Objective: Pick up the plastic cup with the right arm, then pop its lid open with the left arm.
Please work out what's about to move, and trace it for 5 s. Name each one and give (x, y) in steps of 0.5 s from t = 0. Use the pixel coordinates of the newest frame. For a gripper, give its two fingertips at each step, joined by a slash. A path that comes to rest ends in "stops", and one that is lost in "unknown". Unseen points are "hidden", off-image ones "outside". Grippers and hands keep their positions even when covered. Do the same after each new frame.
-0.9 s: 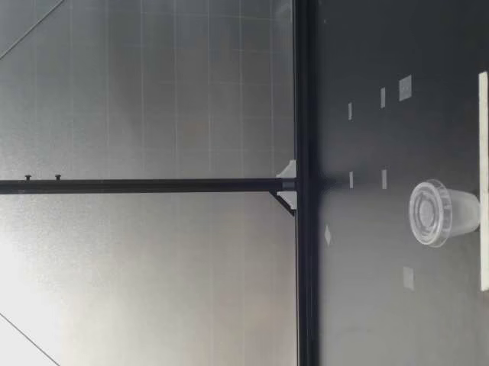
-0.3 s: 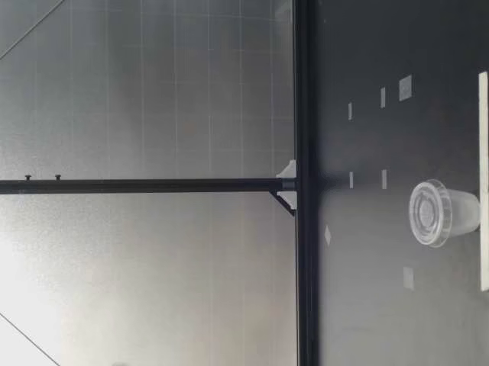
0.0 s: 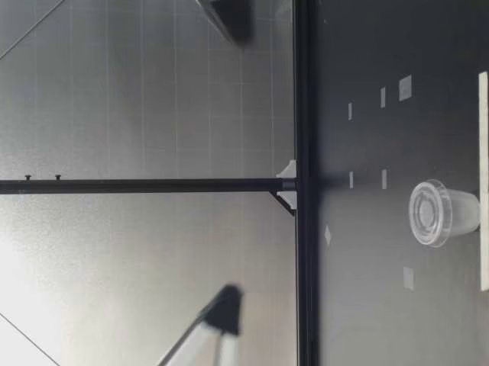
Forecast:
translucent plastic cup: (449, 213) (449, 213) (449, 213) (449, 213) (449, 213) (451, 213) (453, 213) (455, 213) (413, 202) (289, 163) (194, 138)
clear plastic lid: (430, 213) (430, 213) (430, 213) (430, 213) (430, 213) (437, 219) (444, 225) (452, 231) (406, 220) (276, 175) (175, 143)
left gripper: (237, 287)/(230, 285) (350, 247)/(343, 244) (390, 238)/(382, 233) (403, 234)/(393, 228) (418, 233)/(409, 226) (423, 234)/(414, 227) (428, 236)/(419, 228) (433, 238)/(424, 229) (348, 219)/(339, 215) (250, 216)/(277, 215) (161, 203)/(229, 196)
right gripper: (247, 43)/(239, 44) (382, 108)/(369, 107) (433, 144)/(409, 143) (450, 169)/(423, 163) (461, 183)/(434, 178) (470, 192)/(440, 185) (478, 202)/(445, 192) (486, 211)/(451, 198) (444, 198)/(414, 187) (321, 162)/(299, 152) (223, 142)/(205, 130)

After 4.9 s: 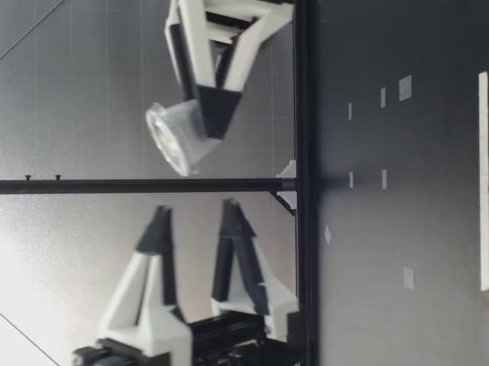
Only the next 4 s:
translucent plastic cup: (187, 135) (220, 148) (299, 143) (271, 142) (254, 141) (256, 140) (263, 139) (271, 140) (277, 140)
clear plastic lid: (170, 140) (199, 152) (264, 56) (237, 39) (217, 35) (216, 33) (221, 33) (226, 34) (230, 35)
left gripper: (164, 207)/(230, 200) (149, 189)/(225, 181) (93, 185)/(173, 170) (168, 200)/(207, 192) (272, 213)/(268, 206) (312, 218)/(292, 209) stops
right gripper: (216, 138)/(199, 127) (248, 156)/(229, 145) (338, 159)/(313, 146) (311, 162)/(288, 147) (294, 160)/(272, 146) (297, 159)/(273, 145) (305, 159)/(280, 145) (313, 158)/(287, 145) (318, 156)/(293, 144)

